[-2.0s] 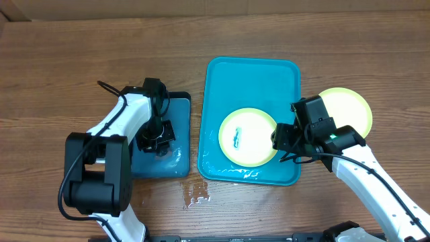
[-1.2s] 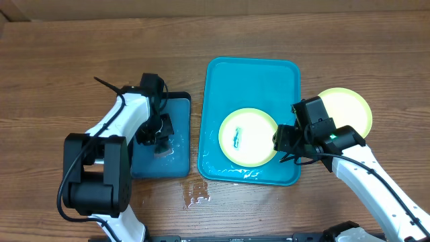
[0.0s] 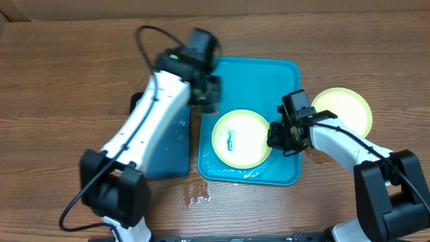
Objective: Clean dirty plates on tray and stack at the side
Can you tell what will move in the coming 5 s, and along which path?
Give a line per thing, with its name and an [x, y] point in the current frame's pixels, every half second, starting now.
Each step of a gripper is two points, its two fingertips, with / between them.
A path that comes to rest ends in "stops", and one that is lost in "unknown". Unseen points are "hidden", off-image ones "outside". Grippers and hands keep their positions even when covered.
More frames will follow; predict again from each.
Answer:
yellow plate: [241, 138] [240, 140] [240, 139] [241, 140] [239, 137] [239, 138] [239, 141] [238, 142] [238, 140] [239, 137] [234, 133]
dark green sponge: [210, 106] [236, 142] [234, 138] [240, 146] [222, 139] [238, 141] [241, 145] [214, 140] [199, 139] [179, 145] [163, 149]
robot's left gripper: [210, 98]/[211, 98] [231, 136]/[232, 136] [244, 126]/[244, 126] [256, 150]/[256, 150] [208, 128]/[208, 128] [255, 128]/[255, 128] [248, 148]/[248, 148] [210, 133]/[211, 134] [187, 115]/[187, 115] [156, 144]/[162, 142] [129, 125]/[164, 112]
robot's right gripper: [271, 143]/[271, 143] [271, 144]/[271, 145] [271, 145]/[271, 145] [272, 146]/[272, 146] [267, 145]/[267, 145] [271, 146]/[271, 146] [269, 147]/[269, 147] [268, 147]/[268, 147] [268, 147]/[268, 147] [269, 148]/[269, 148] [261, 117]/[261, 117]

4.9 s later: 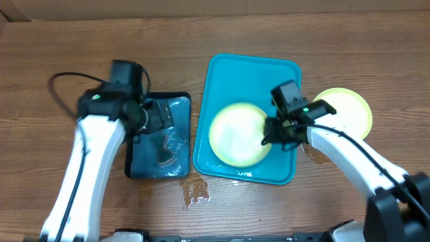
yellow plate: [240, 134] [208, 128] [177, 121] [151, 113] [152, 104] [154, 103] [155, 103] [162, 105] [214, 111] [318, 115] [340, 116]
robot's left gripper: [134, 130]/[168, 118] [104, 134]/[145, 121] [100, 150]/[142, 138] stops
robot's right gripper: [270, 132]/[270, 132] [205, 99]/[205, 99] [197, 108]/[197, 108] [190, 111]/[191, 111] [191, 103]/[191, 103] [192, 103]/[193, 103] [193, 103]/[193, 103] [199, 105]/[199, 105] [253, 82]/[253, 82] [365, 131]/[366, 131] [330, 110]/[348, 125]

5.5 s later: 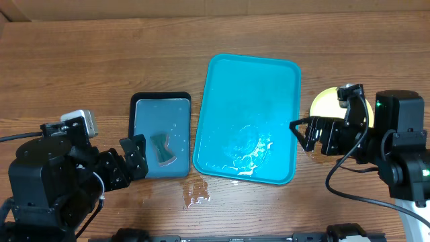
robot's left gripper: [101, 150]/[143, 138] [101, 150]/[143, 138] [101, 151]/[143, 138] [101, 151]/[143, 138] [101, 151]/[143, 138] [101, 102]/[147, 103] [123, 135]/[160, 139] [133, 142]/[165, 143] stops
robot's right gripper: [293, 125]/[324, 125] [303, 133]/[337, 127] [315, 137]/[350, 133] [312, 137]/[346, 134] stops

